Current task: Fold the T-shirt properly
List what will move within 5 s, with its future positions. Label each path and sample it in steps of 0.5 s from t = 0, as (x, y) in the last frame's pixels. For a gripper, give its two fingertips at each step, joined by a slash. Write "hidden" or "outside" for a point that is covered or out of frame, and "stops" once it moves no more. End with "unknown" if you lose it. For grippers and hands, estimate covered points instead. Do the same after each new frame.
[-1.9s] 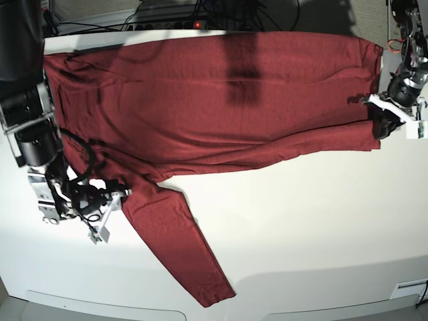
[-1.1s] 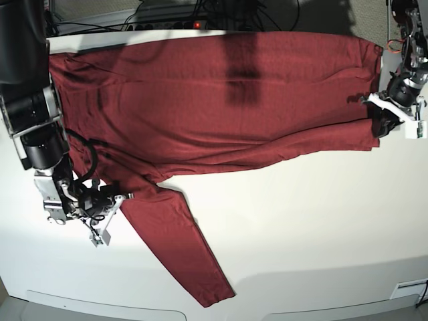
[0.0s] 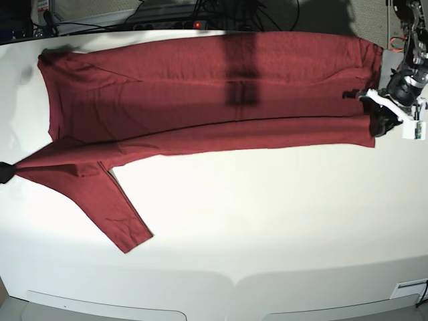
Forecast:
robot's left gripper: (371, 133)/(370, 133) (371, 116)/(371, 116) (379, 116)/(362, 114) (364, 145)/(346, 141) (272, 168)/(251, 159) (265, 163)/(245, 154) (265, 161)/(244, 152) (265, 161)/(244, 152) (265, 161)/(244, 152) (265, 162)/(245, 152) (323, 142)/(302, 138)
robot's right gripper: (15, 182)/(14, 182) (47, 143)/(47, 143) (71, 137)/(63, 137) (99, 208)/(91, 207) (108, 234)/(97, 235) (93, 209)/(81, 210) (88, 205)/(76, 207) (85, 197)/(72, 200) (84, 187)/(83, 187) (94, 216)/(93, 216) (141, 217)/(141, 217)

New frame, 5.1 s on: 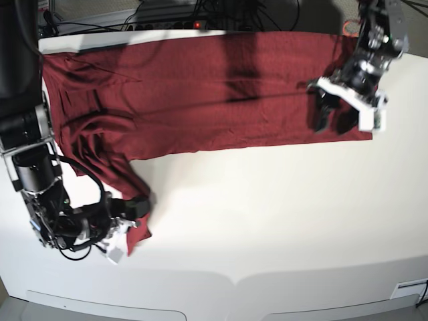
dark red long-sleeved T-shirt: (194, 103) (199, 102) (201, 101) (202, 100) (202, 100) (202, 100) (202, 100) (202, 100) (202, 100) (202, 98) (201, 96)
robot's left gripper: (336, 129)/(316, 126) (366, 102)/(348, 100) (366, 102)/(348, 100) (366, 102)/(348, 100) (366, 103)/(348, 102) (334, 154)/(315, 150) (294, 176)/(279, 174) (269, 178)/(254, 177) (253, 172)/(252, 172) (304, 171)/(303, 171) (343, 131)/(342, 131)
robot's right gripper: (154, 214)/(153, 214) (194, 173)/(194, 173) (243, 147)/(243, 147) (265, 128)/(265, 128) (275, 159)/(268, 160) (201, 237)/(191, 240) (106, 213)/(97, 215) (85, 201)/(76, 201) (85, 200)/(76, 201) (86, 204)/(77, 204) (96, 205)/(88, 206)

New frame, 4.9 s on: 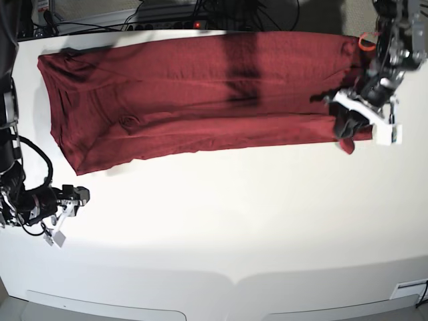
dark red long-sleeved T-shirt: (201, 96) (201, 96) (201, 96) (201, 96) (201, 96) (201, 96) (201, 96) (200, 96) (200, 96) (199, 96) (216, 94)
robot's left gripper: (337, 134)/(336, 134) (349, 109)/(348, 109) (386, 106)/(364, 108) (409, 107)/(392, 108) (404, 91)/(392, 91) (406, 99)/(394, 101) (377, 88)/(364, 86) (369, 87)/(358, 87) (351, 87)/(341, 88) (346, 85)/(345, 85) (376, 89)/(375, 89)
robot's right gripper: (94, 205)/(85, 206) (97, 205)/(88, 206) (97, 205)/(88, 206) (100, 205)/(91, 206) (183, 189)/(174, 191) (209, 187)/(200, 189) (208, 185)/(199, 187) stops

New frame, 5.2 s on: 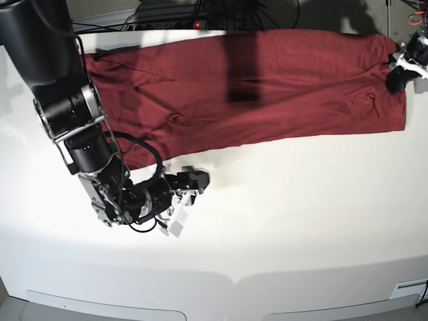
dark red long-sleeved T-shirt: (228, 92) (238, 94) (220, 96) (206, 98) stops
robot's left gripper: (392, 91)/(391, 91) (402, 102)/(401, 103) (302, 116)/(302, 116) (250, 134)/(237, 135) (280, 127)/(258, 117) (282, 135)/(262, 124) (271, 124)/(256, 115) (259, 130)/(256, 129) (262, 127)/(255, 123) (258, 126)/(257, 125) (245, 85)/(244, 85)
robot's right gripper: (213, 185)/(204, 186) (183, 237)/(175, 237) (116, 243)/(109, 241) (91, 237)/(84, 234) stops

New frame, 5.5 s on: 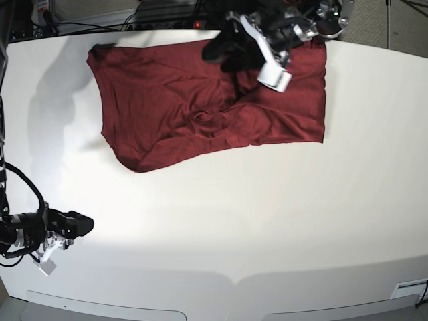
robot's left gripper: (217, 62)/(201, 49) (251, 104)/(232, 93) (267, 123)/(247, 113) (266, 110)/(266, 110) (239, 108)/(239, 108) (239, 141)/(239, 141) (212, 165)/(212, 165) (237, 132)/(237, 132) (221, 114)/(221, 114) (215, 162)/(214, 162) (222, 152)/(222, 152)

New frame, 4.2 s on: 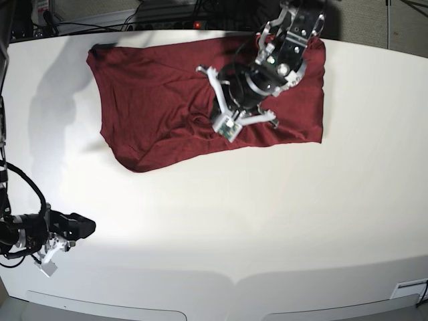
dark red long-sleeved T-shirt: (202, 97) (202, 97) (203, 98) (204, 95) (206, 91) (206, 91) (206, 91) (207, 91) (213, 91) (212, 97) (225, 101)
robot's left gripper: (212, 123)/(211, 123) (210, 160)/(210, 160) (244, 116)/(244, 116) (255, 64)/(255, 64) (264, 65)/(264, 65) (310, 134)/(310, 134) (337, 120)/(337, 120) (337, 123)/(337, 123) (338, 118)/(338, 118) (338, 108)/(337, 108) (338, 109)/(337, 109)
robot's right gripper: (95, 236)/(88, 234) (95, 234)/(88, 232) (85, 225)/(78, 223) (88, 221)/(81, 218) (88, 222)/(81, 220) (86, 170)/(79, 169) (101, 131)/(94, 129) (128, 122)/(122, 120) (143, 121)/(142, 121) (134, 150)/(133, 150) (156, 171)/(155, 171)

